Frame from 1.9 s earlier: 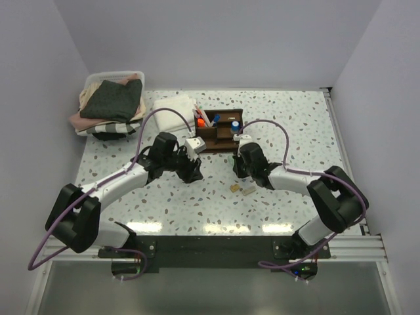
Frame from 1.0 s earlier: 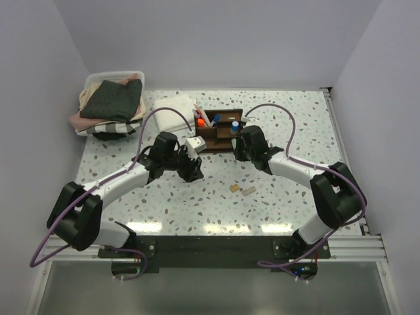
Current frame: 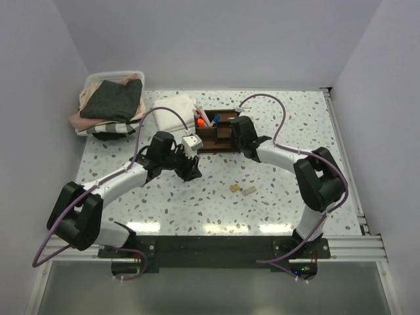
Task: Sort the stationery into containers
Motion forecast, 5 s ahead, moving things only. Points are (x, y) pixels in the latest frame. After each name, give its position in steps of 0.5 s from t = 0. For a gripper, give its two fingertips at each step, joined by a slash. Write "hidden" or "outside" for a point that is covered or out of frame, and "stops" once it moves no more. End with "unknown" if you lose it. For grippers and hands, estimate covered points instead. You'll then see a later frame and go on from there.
grey-beige rectangular eraser: (249, 191) (249, 191) (249, 191) hidden (249, 191) (249, 191) (249, 191) (247, 188) (237, 168) (229, 148) (231, 144)
robot's right gripper: (233, 141)/(236, 141) (231, 142)/(237, 142) (243, 147)/(254, 145) (244, 192)/(245, 181) (252, 198)/(250, 187) (253, 193)/(250, 184) (254, 193)/(251, 186) (254, 189)/(253, 188) (242, 172)/(243, 171) (233, 152)/(234, 152) (234, 150)/(235, 150)

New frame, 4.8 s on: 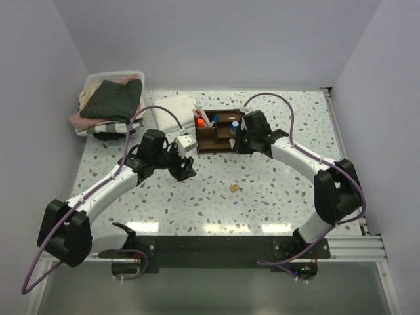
robot's left gripper: (189, 162)/(196, 173) (187, 164)/(195, 175) (186, 164)/(193, 175) (186, 164)/(193, 175) (186, 164)/(193, 176) (186, 164)/(193, 176) (185, 167)/(193, 179) (202, 189)/(211, 199) (190, 171)/(201, 180) (180, 166)/(192, 173) (179, 166)/(191, 173)
robot's right gripper: (234, 150)/(235, 150) (232, 151)/(233, 151) (231, 147)/(232, 147) (231, 144)/(232, 144) (230, 143)/(232, 143) (225, 143)/(234, 143) (233, 165)/(242, 162) (248, 178)/(255, 168) (243, 201)/(238, 190) (242, 194)/(236, 185) (239, 191)/(233, 182)

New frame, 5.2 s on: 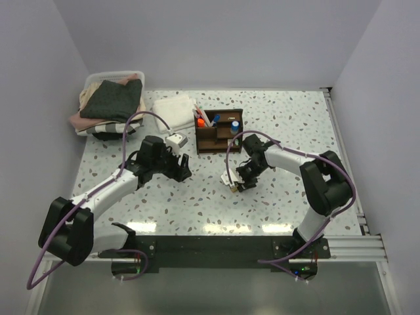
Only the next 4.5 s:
small yellow eraser: (234, 188) (234, 188) (234, 187) (229, 170) (226, 145) (225, 142) (223, 143) hidden (220, 141) (220, 141)
robot's left gripper: (180, 166)/(191, 173) (180, 166)/(192, 173) (180, 167)/(192, 174) (180, 166)/(191, 173) (178, 161)/(190, 168) (174, 161)/(186, 168) (172, 162)/(185, 169) (172, 163)/(184, 170) (172, 163)/(184, 170) (169, 153)/(184, 161)
robot's right gripper: (239, 191)/(234, 184) (238, 190)/(235, 185) (238, 189)/(236, 186) (232, 172)/(232, 168) (228, 149)/(231, 148) (226, 146)/(230, 146) (224, 149)/(227, 148) (221, 143)/(225, 142) (217, 143)/(226, 141) (231, 145)/(245, 142)

